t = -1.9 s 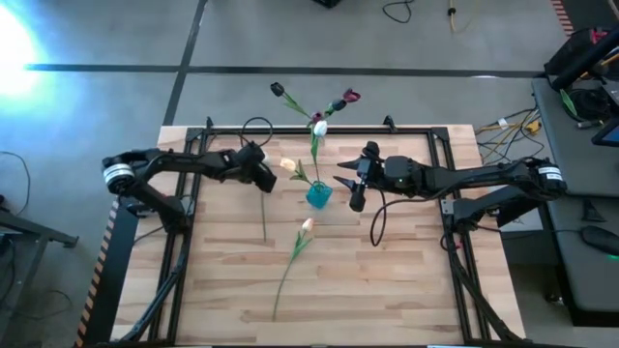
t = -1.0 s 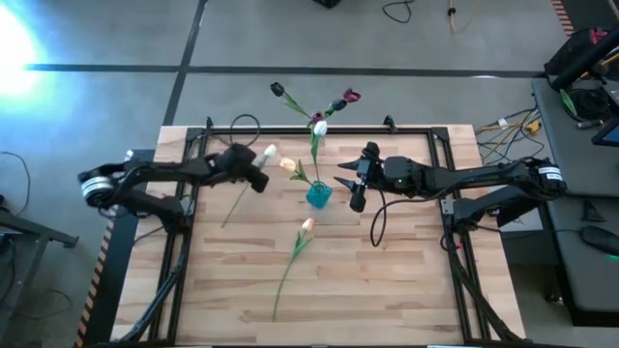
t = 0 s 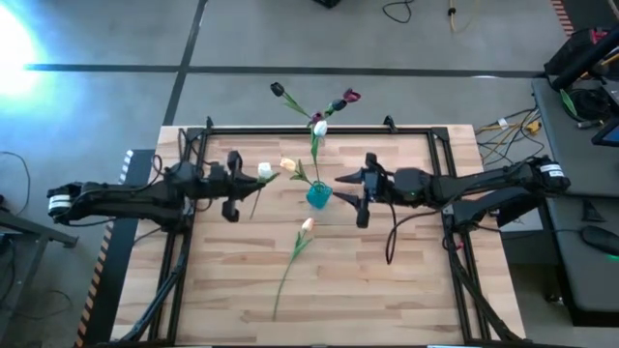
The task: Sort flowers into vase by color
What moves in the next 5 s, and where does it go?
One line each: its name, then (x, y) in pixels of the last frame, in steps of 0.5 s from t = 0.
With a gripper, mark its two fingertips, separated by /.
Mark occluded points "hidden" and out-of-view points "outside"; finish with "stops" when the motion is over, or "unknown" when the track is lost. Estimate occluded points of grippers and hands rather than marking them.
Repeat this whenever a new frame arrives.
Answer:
white tulip: (264, 182) (272, 198) (291, 206) (300, 205) (305, 202) (329, 172) (337, 158) (332, 160) (324, 165) stops
robot's left gripper: (264, 183)/(264, 183) (271, 200)/(271, 200) (295, 209)/(295, 210) (306, 211)/(306, 211) (305, 203)/(303, 211) (292, 193)/(291, 207) (284, 193)/(284, 206) (286, 195)/(286, 208) (286, 199)/(286, 211) (293, 220)/(293, 227) (299, 231)/(301, 240)
robot's right gripper: (333, 191)/(335, 180) (320, 207)/(321, 194) (302, 212)/(303, 194) (299, 210)/(299, 197) (301, 199)/(301, 199) (331, 164)/(331, 164) (338, 145)/(338, 145) (336, 147)/(336, 147) (319, 158)/(320, 157) (318, 162)/(323, 152) (317, 167)/(323, 155)

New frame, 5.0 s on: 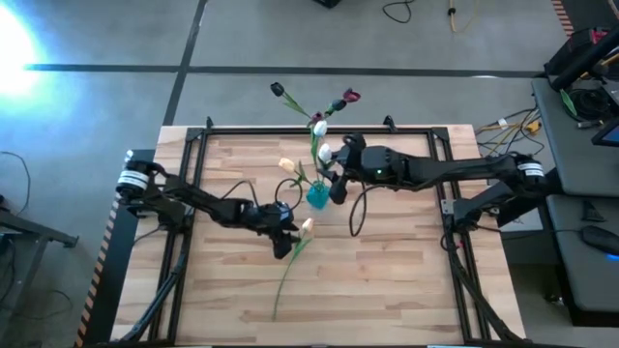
white tulip: (323, 164) (325, 163) (331, 164) (339, 170) stops
pale pink tulip: (294, 258) (294, 258) (294, 258) (294, 258) (289, 254) (276, 242) (276, 231) (291, 222) (296, 218) (296, 217) (299, 213)
robot's left gripper: (299, 231)/(301, 240) (297, 229)/(300, 238) (296, 230)/(299, 239) (299, 232)/(303, 241) (302, 235)/(302, 236) (290, 228)/(290, 228) (288, 219)/(288, 219) (300, 217)/(300, 217) (303, 213)/(303, 213) stops
robot's right gripper: (317, 167)/(323, 155) (317, 173)/(324, 158) (332, 162)/(342, 146) (343, 156)/(353, 139) (349, 156)/(358, 140) (355, 167)/(358, 157) (356, 193)/(358, 187) (329, 217)/(331, 206) (303, 229)/(307, 210) (295, 224)/(297, 212) (295, 218)/(296, 217)

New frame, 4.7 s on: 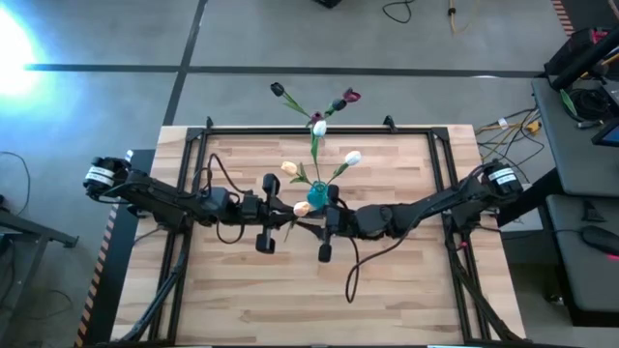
pale pink tulip: (296, 217) (302, 211) (307, 204) (314, 194) (323, 178) (325, 169) (324, 161) (323, 161) (317, 164) (315, 168) (316, 173)
robot's left gripper: (302, 212)/(302, 212) (303, 207)/(303, 213) (294, 199)/(294, 213) (276, 199)/(277, 213) (279, 202)/(280, 214) (286, 209)/(286, 214) (277, 207)/(277, 208) (276, 208)/(276, 208) (269, 206)/(269, 206) stops
robot's right gripper: (295, 220)/(296, 216) (296, 217)/(296, 216) (304, 206)/(304, 205) (315, 191)/(315, 191) (324, 175)/(324, 175) (324, 168)/(324, 167) (325, 159)/(325, 158) (326, 160)/(326, 160) (317, 166)/(317, 166) (317, 170)/(321, 161) (322, 171)/(327, 159)

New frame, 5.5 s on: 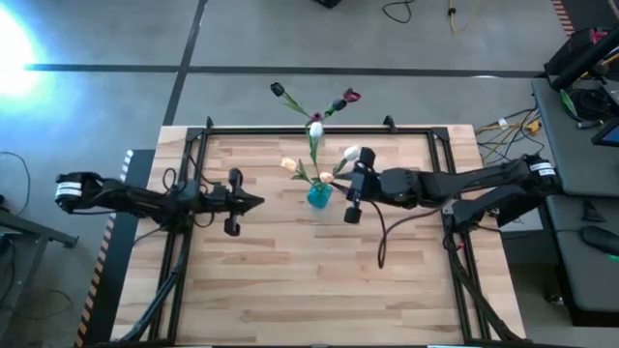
white tulip: (340, 164) (346, 158) (364, 197) (365, 220) (365, 218) (368, 215) (369, 215) (369, 215) (367, 212) (365, 209) (352, 217)
pale pink tulip: (322, 181) (341, 186) (352, 190) (353, 194) (355, 198) (356, 201) (356, 201) (356, 201) (353, 199) (350, 196) (356, 193)
cream tulip: (299, 171) (317, 163) (361, 184) (384, 214) (383, 214) (383, 214) (383, 215) (383, 215) (382, 214) (381, 213) (360, 227)
white tulip: (314, 148) (315, 150) (359, 174) (375, 205) (372, 204) (371, 204) (371, 204) (371, 204) (370, 202) (369, 200) (374, 199)
teal glass vase: (319, 195) (320, 177) (325, 174) (322, 173) (316, 167) stops
robot's left gripper: (264, 200)/(264, 200) (260, 196)/(260, 196) (258, 193)/(258, 193) (258, 193)/(258, 193) (260, 194)/(260, 194) (262, 197)/(262, 197) (269, 198)/(269, 198) (293, 189)/(293, 189) (295, 173)/(295, 173) (290, 178)/(290, 178) (287, 179)/(287, 179)
robot's right gripper: (328, 180)/(329, 177) (351, 193)/(351, 192) (365, 196)/(365, 196) (364, 197)/(364, 197) (367, 209)/(370, 198) (374, 212)/(377, 200) (355, 199)/(358, 190) (344, 178)/(344, 177) (330, 178)/(334, 167) (322, 171)/(324, 163) (323, 166)/(324, 165)

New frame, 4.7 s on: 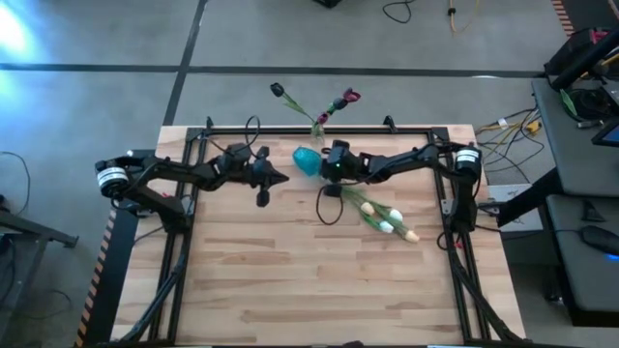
white tulip: (364, 208) (344, 224) (328, 237) (326, 240) (324, 240) (315, 236) (298, 228) stops
pale pink tulip: (349, 194) (360, 193) (370, 192) (379, 193) (383, 191) (383, 190) (381, 187) (383, 192) (387, 189) stops
cream tulip: (380, 213) (346, 237) (319, 256) (318, 258) (315, 259) (307, 262) (291, 264) (286, 265) stops
white tulip: (368, 199) (378, 199) (387, 198) (392, 195) (396, 185) (395, 190) (391, 219) (403, 197) stops
teal glass vase: (309, 161) (317, 167) (327, 173) (340, 182) (352, 189) stops
robot's left gripper: (289, 179)/(289, 179) (286, 179)/(286, 179) (286, 179)/(286, 179) (287, 181)/(287, 181) (287, 185)/(287, 185) (287, 188)/(287, 188) (287, 188)/(287, 188) (287, 188)/(287, 188) (287, 188)/(287, 188) (284, 188)/(284, 188) (278, 188)/(278, 188)
robot's right gripper: (321, 167)/(322, 164) (326, 168)/(326, 167) (335, 171)/(335, 170) (348, 179)/(349, 178) (356, 186)/(357, 185) (360, 190)/(361, 190) (354, 189)/(360, 185) (353, 184)/(360, 179) (354, 174)/(360, 167) (356, 162)/(360, 155) (347, 181)/(348, 172)

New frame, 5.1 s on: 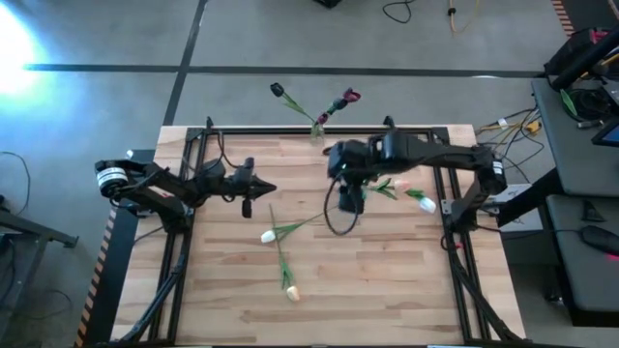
white tulip: (295, 226) (295, 226) (295, 226) (295, 226) (297, 225) (297, 225) (297, 225) (297, 225) (297, 226) (294, 226) (293, 209)
robot's right gripper: (340, 190)/(342, 178) (320, 220)/(319, 205) (314, 228)/(311, 215) (315, 223)/(311, 211) (314, 222)/(313, 219) (297, 232)/(297, 223) (297, 233)/(297, 225) (298, 231)/(298, 226) (298, 233)/(299, 224) (296, 230)/(296, 230) (292, 210)/(292, 210)

